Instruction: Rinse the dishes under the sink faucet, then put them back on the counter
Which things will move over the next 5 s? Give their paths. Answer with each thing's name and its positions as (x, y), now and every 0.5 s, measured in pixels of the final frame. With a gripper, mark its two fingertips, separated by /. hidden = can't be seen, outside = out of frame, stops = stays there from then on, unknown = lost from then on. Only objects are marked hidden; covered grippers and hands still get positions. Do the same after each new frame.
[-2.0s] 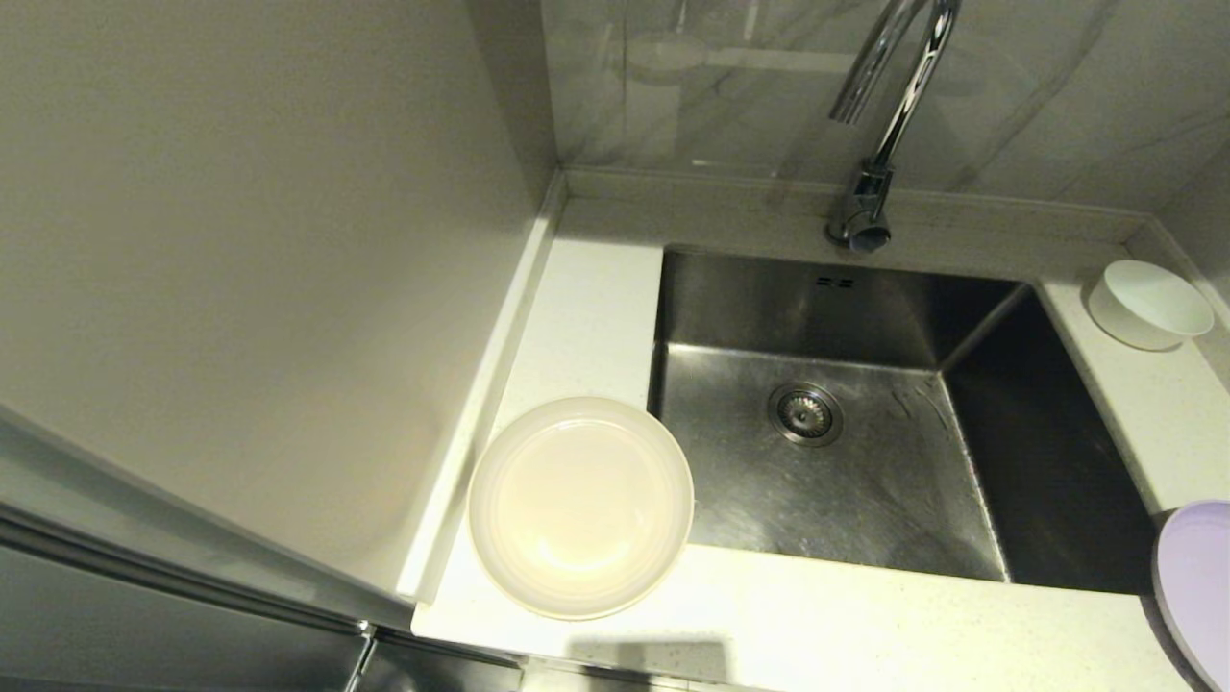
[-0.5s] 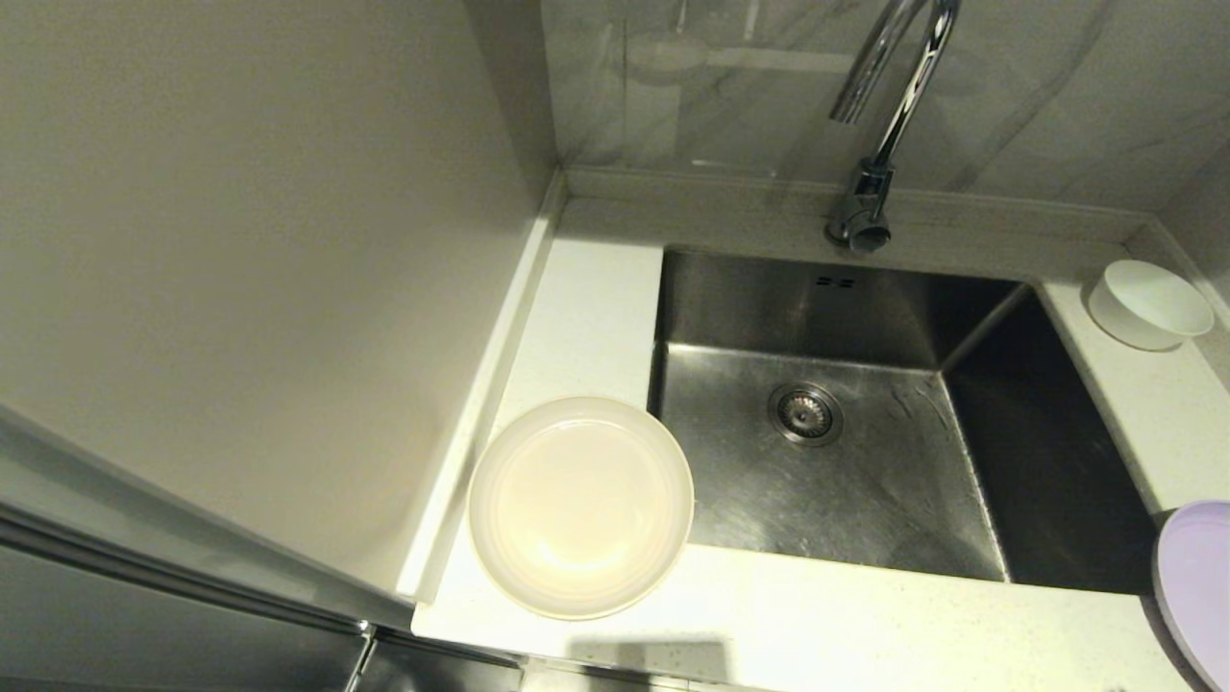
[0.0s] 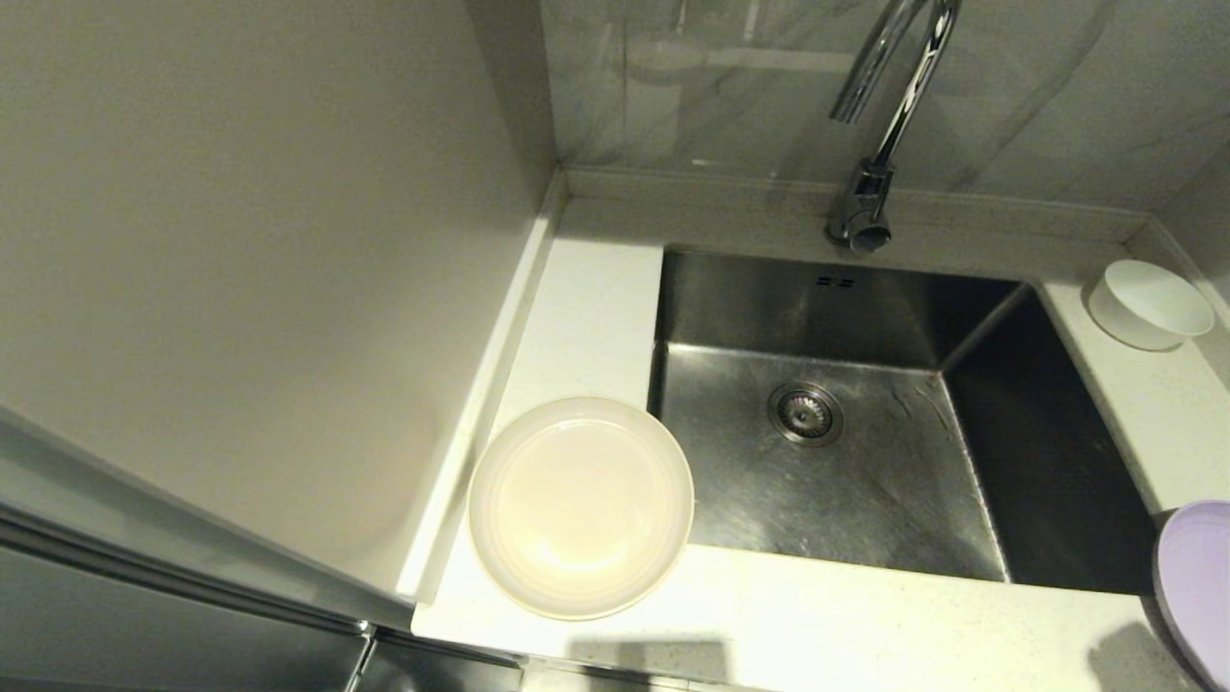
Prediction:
robot's right gripper: outside outside outside (1161, 469)/(1184, 440) (927, 451)/(998, 448) (831, 536)/(911, 504) (688, 444)/(774, 422) (665, 472)/(749, 448) (637, 481)/(718, 458) (631, 495)/(708, 473) (648, 489)/(691, 477)

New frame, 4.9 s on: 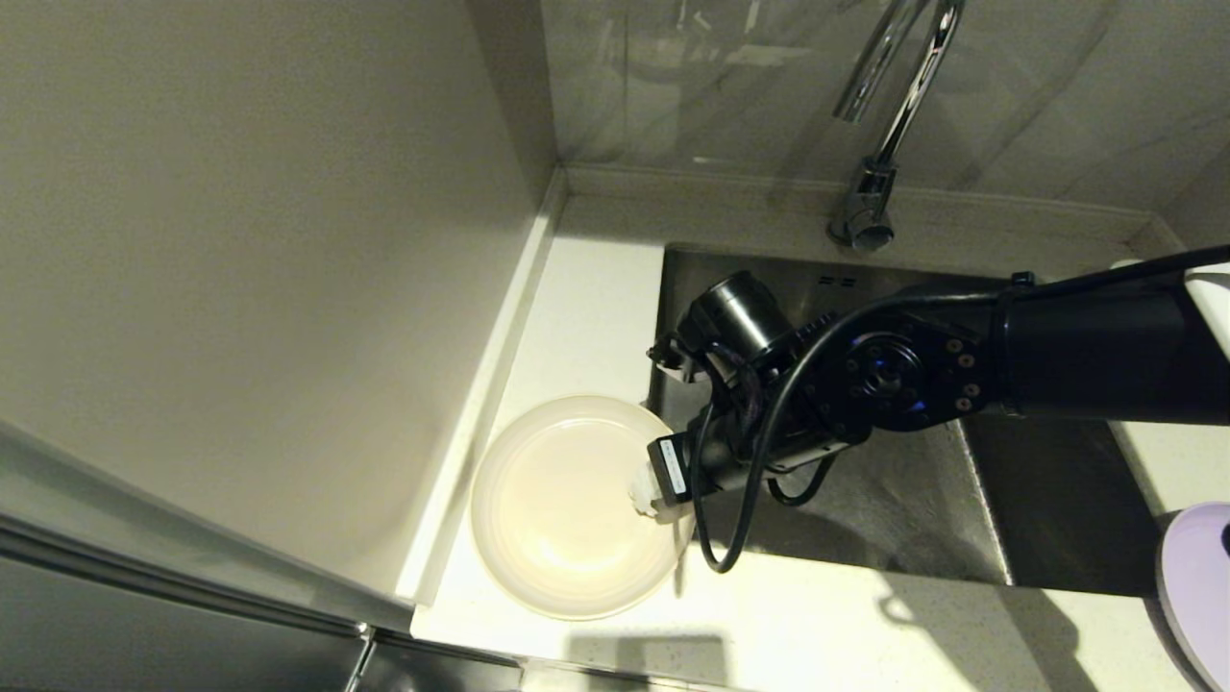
beige plate: (584, 506) (629, 458) (674, 411) (728, 381) (750, 380) (747, 388) (737, 398) stops
robot's right gripper: (646, 492)/(693, 479) (681, 446)/(685, 445) (739, 397)/(743, 396) (801, 371)/(805, 371) (824, 361)/(826, 361) (806, 349)/(807, 349) (793, 366)/(797, 365) (780, 367)/(818, 356) (861, 356)/(914, 333) (1011, 366)/(1085, 338) (1122, 432)/outside

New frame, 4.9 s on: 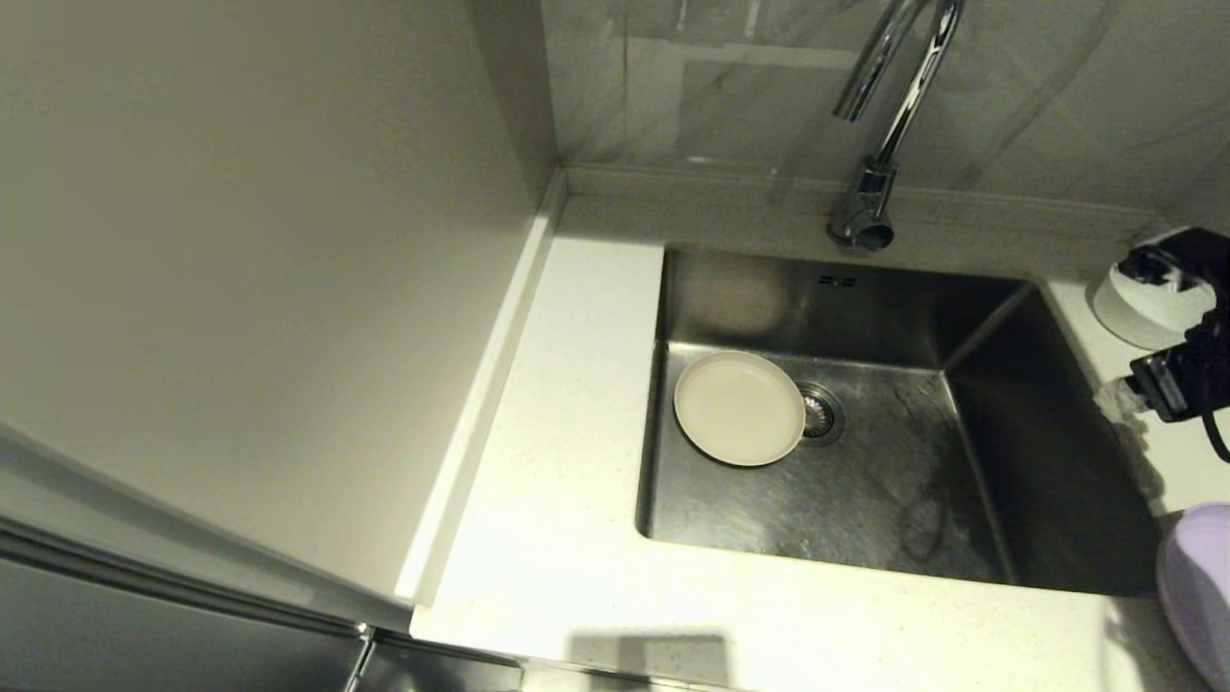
white bowl: (1151, 304) (1151, 304) (1151, 304) (1151, 304) (1151, 304) (1158, 302) (1170, 281) (1090, 298) (1010, 315) (976, 338) (953, 363)
robot's right gripper: (1103, 403)/(1210, 370) (1102, 372)/(1219, 350) (1095, 343)/(1210, 330) (1084, 278)/(1183, 256) (1075, 302)/(1165, 281) (1086, 302)/(1143, 289) (1113, 287)/(1115, 286) (1077, 280)/(1079, 279) (954, 327)/(956, 326) (914, 359)/(916, 358) (903, 384)/(905, 383)

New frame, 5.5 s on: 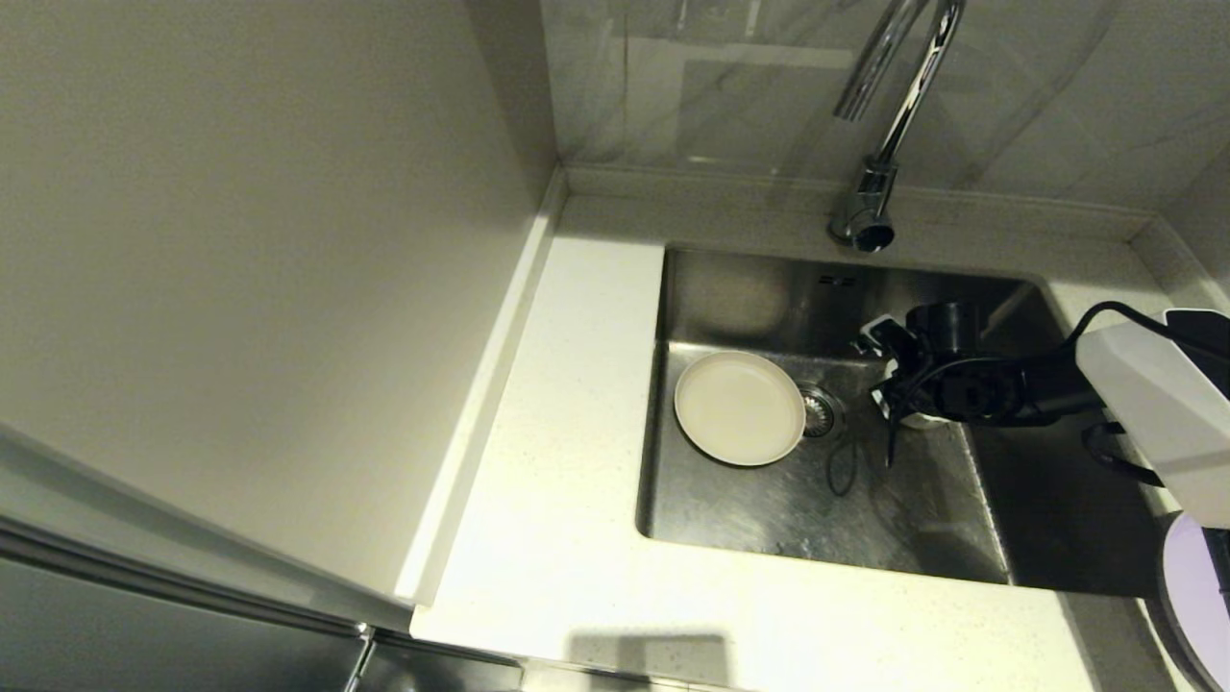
purple plate: (1215, 596) (1215, 596) (1215, 596) (1215, 596) (1215, 596) (1215, 596) (1215, 596) (1215, 596) (1225, 574) (1223, 557) (1161, 481)
robot's right gripper: (890, 393)/(903, 386) (881, 382)/(923, 361) (955, 351)/(1024, 315) (1165, 482)/outside (1109, 449)/outside (1118, 471)/outside (1141, 512)/outside (1158, 538)/outside (1224, 575)/(1228, 576) (1201, 555)/(1206, 556) (1058, 462)/(1062, 461)

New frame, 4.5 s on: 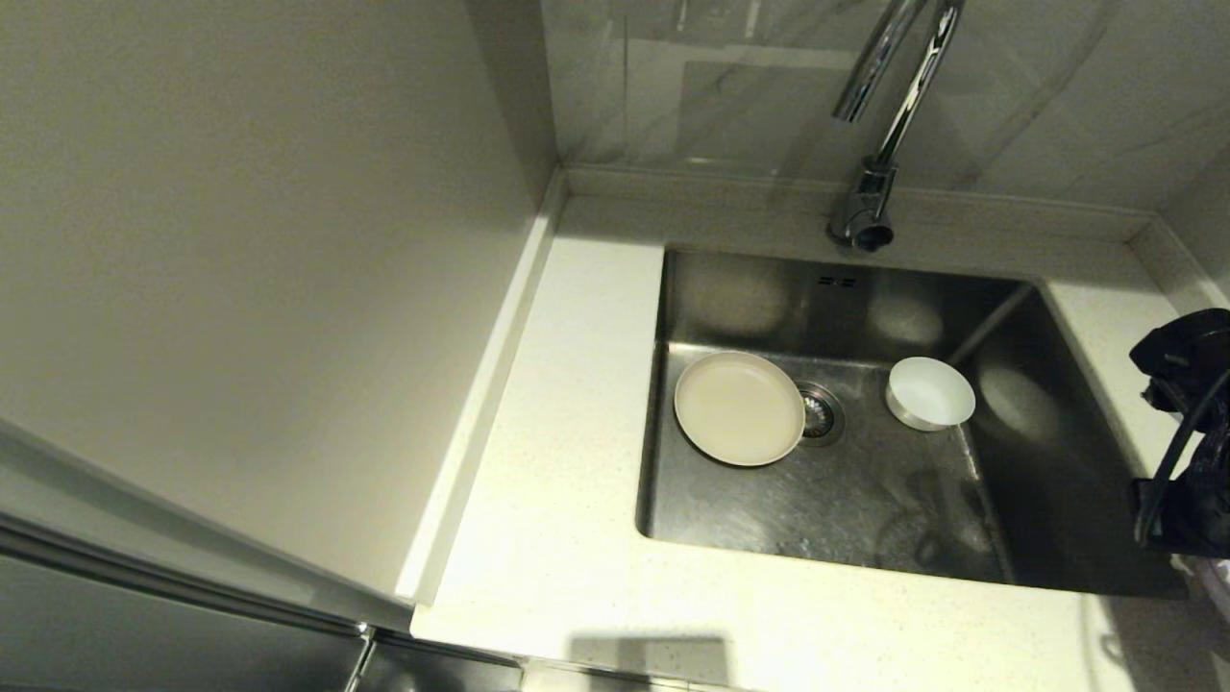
purple plate: (1222, 556) (1151, 475) (1011, 400) (956, 419) (911, 440) (875, 471) stops
robot's right gripper: (1194, 554)/(1200, 554) (1049, 453)/(1053, 452) (926, 398)/(929, 397) (873, 432)/(876, 431) (841, 450)/(843, 449) (816, 469)/(835, 458) (815, 455)/(863, 429) (952, 375)/(1019, 357) (1050, 329)/(1052, 329) (994, 221)/(995, 222) (955, 157)/(956, 158)

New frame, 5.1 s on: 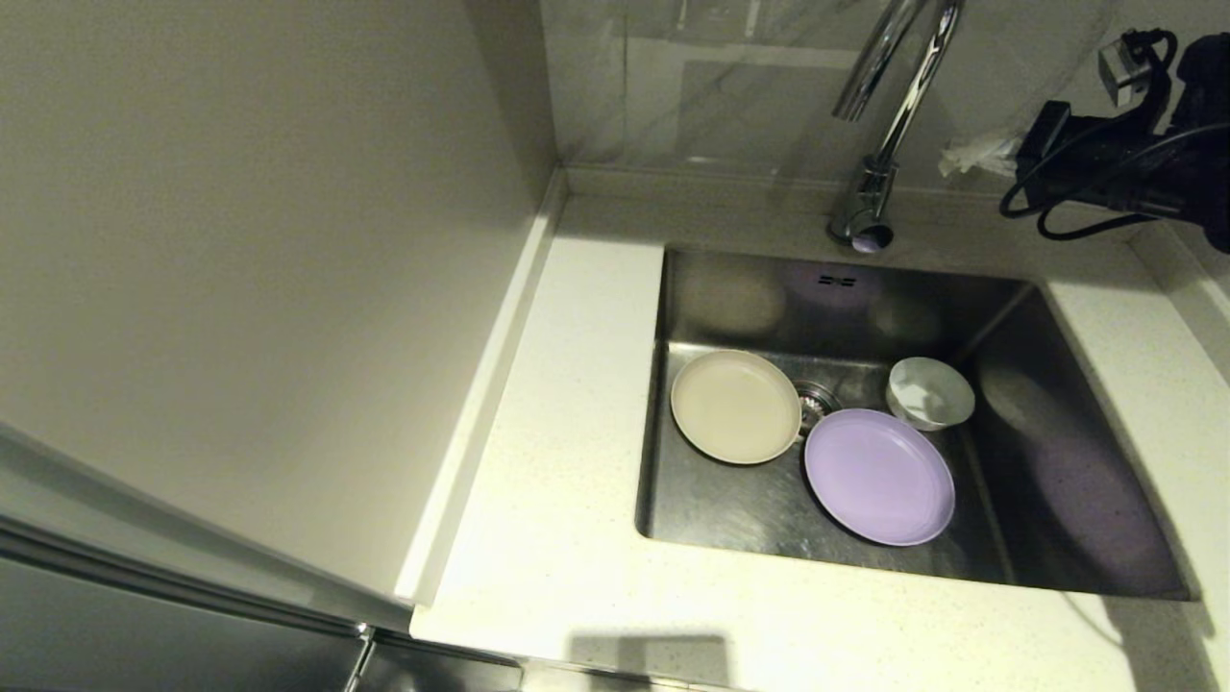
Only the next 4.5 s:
robot's right gripper: (948, 154)/(948, 155) (911, 143)/(912, 143) (893, 162)/(893, 162) (916, 175)/(916, 176) (951, 161)/(952, 161) (1018, 270)/(1020, 269) (1136, 343)/(1138, 343) (1208, 521)/(1211, 521) outside outside

